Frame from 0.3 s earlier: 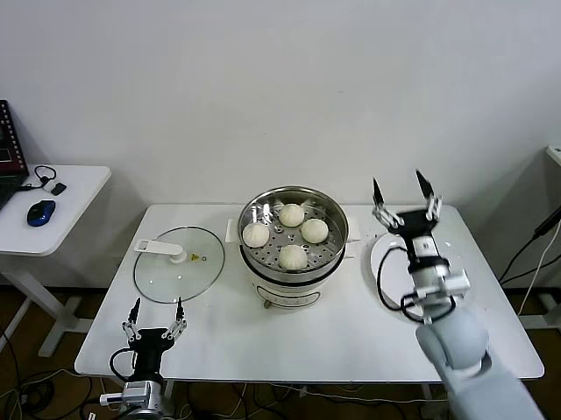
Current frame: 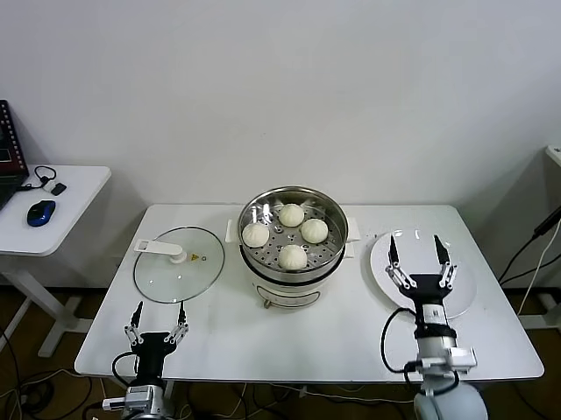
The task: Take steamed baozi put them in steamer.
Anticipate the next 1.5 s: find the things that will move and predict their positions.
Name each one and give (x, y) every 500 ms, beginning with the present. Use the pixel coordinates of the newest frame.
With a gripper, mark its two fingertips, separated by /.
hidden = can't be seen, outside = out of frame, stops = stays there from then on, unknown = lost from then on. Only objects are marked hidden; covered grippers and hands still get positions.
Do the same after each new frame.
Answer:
robot's right gripper: (432, 233)/(390, 233) (444, 280)/(400, 275) (446, 293)/(401, 288) (439, 296)/(395, 291)

